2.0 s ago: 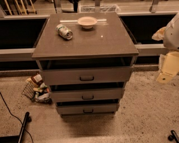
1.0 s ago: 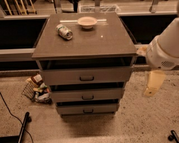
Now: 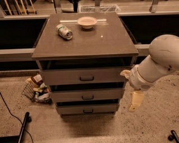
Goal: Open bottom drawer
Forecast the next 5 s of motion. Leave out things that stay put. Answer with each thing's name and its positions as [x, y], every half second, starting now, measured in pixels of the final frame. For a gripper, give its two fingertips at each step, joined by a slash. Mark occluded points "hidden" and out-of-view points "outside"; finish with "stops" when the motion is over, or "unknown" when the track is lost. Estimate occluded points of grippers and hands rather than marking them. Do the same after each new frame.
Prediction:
robot gripper with yellow fingers: [121, 74]/[130, 111] [115, 82]/[124, 117] [109, 90]/[118, 122] [106, 95]/[114, 125] [105, 96]/[114, 126] [104, 100]/[114, 127] [103, 103]/[113, 127] [103, 104]/[112, 127] [102, 105]/[112, 127] [101, 104]/[111, 126] [101, 103]/[109, 124]

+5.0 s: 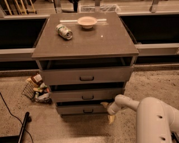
gray drawer with black handle: [88, 108] [88, 108] [88, 108] [88, 109] [88, 110] [88, 112] stops
robot gripper with yellow fingers: [101, 103]/[109, 124] [103, 102]/[109, 123] [104, 101]/[108, 122] [104, 102]/[107, 118] [104, 104]/[105, 114] [105, 109]/[106, 116] [105, 110]/[105, 116] [104, 106]/[106, 117] [103, 106]/[107, 121] [103, 106]/[107, 126] [103, 109]/[106, 126]

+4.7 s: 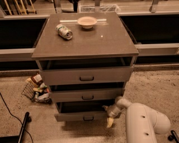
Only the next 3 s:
gray drawer with black handle: [88, 112] [88, 113] [88, 115] [88, 117] [88, 119] stops
robot gripper with yellow fingers: [102, 106]/[107, 128] [103, 110]/[106, 126] [103, 115]/[105, 126] [103, 119]/[105, 129] [103, 124]/[105, 131] [103, 123]/[105, 131] [102, 123]/[105, 132]

